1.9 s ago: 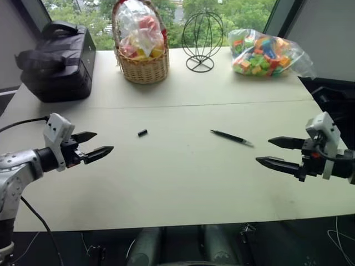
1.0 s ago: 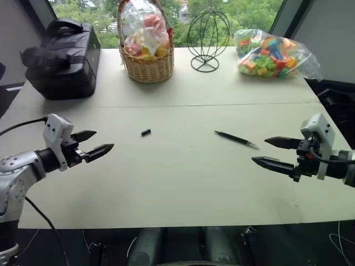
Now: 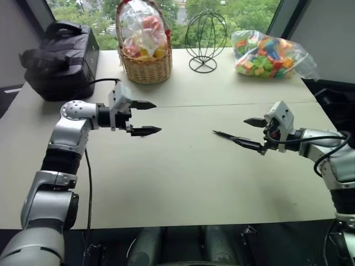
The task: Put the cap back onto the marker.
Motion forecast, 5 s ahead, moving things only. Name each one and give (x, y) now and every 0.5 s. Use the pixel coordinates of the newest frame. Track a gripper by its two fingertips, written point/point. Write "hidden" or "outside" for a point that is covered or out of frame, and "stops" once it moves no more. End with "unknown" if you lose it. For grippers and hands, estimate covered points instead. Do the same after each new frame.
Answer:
black marker: (234, 139) (231, 137) (234, 130) (237, 123) (229, 120) (215, 146) (221, 145) (235, 139) (227, 129) (222, 130) (219, 130)
small black marker cap: (144, 133) hidden hidden (142, 132) (143, 132) (143, 132) (145, 134) (154, 118) (174, 124) (181, 125) (186, 126)
left gripper: (156, 106)/(162, 129) (164, 111)/(168, 134) (150, 111)/(156, 133) (137, 111)/(144, 132) (138, 125)/(148, 142) (142, 124)/(152, 140) (149, 132)/(150, 135) (159, 116)/(160, 119) (179, 123)/(180, 126) (187, 123)/(187, 127) (192, 124)/(192, 127)
right gripper: (243, 121)/(230, 138) (229, 125)/(220, 141) (228, 122)/(223, 132) (227, 119)/(226, 123) (216, 114)/(215, 117) (202, 140)/(200, 144) (207, 137)/(205, 141) (222, 134)/(221, 137) (214, 126)/(213, 129) (209, 126)/(208, 130) (206, 126)/(205, 130)

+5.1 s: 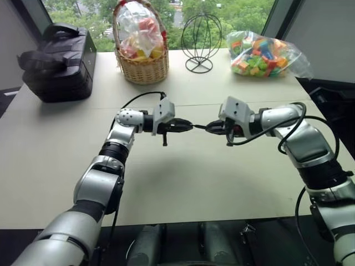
black marker: (219, 130) (216, 130) (215, 130) (213, 132) (211, 132) (207, 133) (205, 135) (203, 134) (201, 124) hidden hidden
left gripper: (192, 124)/(192, 127) (194, 126)/(194, 130) (194, 127)/(194, 130) (193, 128)/(193, 131) (192, 128)/(192, 131) (190, 129)/(190, 132) (188, 130)/(188, 133) (187, 129)/(187, 132) (191, 119)/(191, 140) (197, 117)/(197, 140) (197, 113)/(197, 137)
right gripper: (206, 126)/(205, 130) (206, 127)/(205, 131) (204, 127)/(203, 131) (202, 129)/(202, 132) (201, 129)/(200, 132) (199, 130)/(199, 134) (197, 132)/(197, 135) (196, 131)/(196, 134) (192, 121)/(191, 124) (198, 119)/(197, 122) (195, 122)/(195, 126)

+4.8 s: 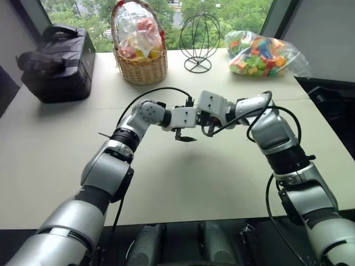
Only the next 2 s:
black marker: hidden (201, 131) (216, 122) (252, 130) (255, 137)
small black marker cap: hidden (180, 126) (199, 114) (240, 113) (250, 121)
left gripper: (197, 116)/(197, 140) (197, 108)/(196, 132) (178, 101)/(181, 125) (151, 108)/(166, 121) (149, 119)/(165, 130)
right gripper: (197, 119)/(197, 122) (192, 127)/(191, 130) (211, 119)/(209, 122) (247, 123)/(245, 126) (253, 132)/(250, 135)

